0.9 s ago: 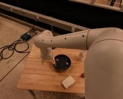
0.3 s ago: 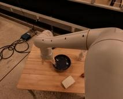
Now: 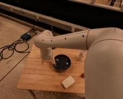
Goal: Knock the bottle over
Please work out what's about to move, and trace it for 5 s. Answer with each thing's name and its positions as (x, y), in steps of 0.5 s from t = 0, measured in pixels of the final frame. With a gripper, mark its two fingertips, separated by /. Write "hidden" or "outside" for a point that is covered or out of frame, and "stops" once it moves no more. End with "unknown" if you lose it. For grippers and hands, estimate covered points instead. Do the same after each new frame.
small white bottle: (82, 53) (82, 53) (82, 53) (82, 53) (82, 53) (82, 53) (82, 53) (82, 53) (82, 53) (79, 53) (78, 51)
robot's right gripper: (43, 65)/(55, 63) (43, 65)/(55, 63) (43, 65)/(55, 63) (43, 64)/(55, 63) (55, 58)/(66, 59) (66, 55)/(77, 56) (75, 54)/(86, 55) (79, 50)/(90, 51) (78, 48)/(89, 48) (71, 49)/(81, 49) (68, 48)/(78, 48)

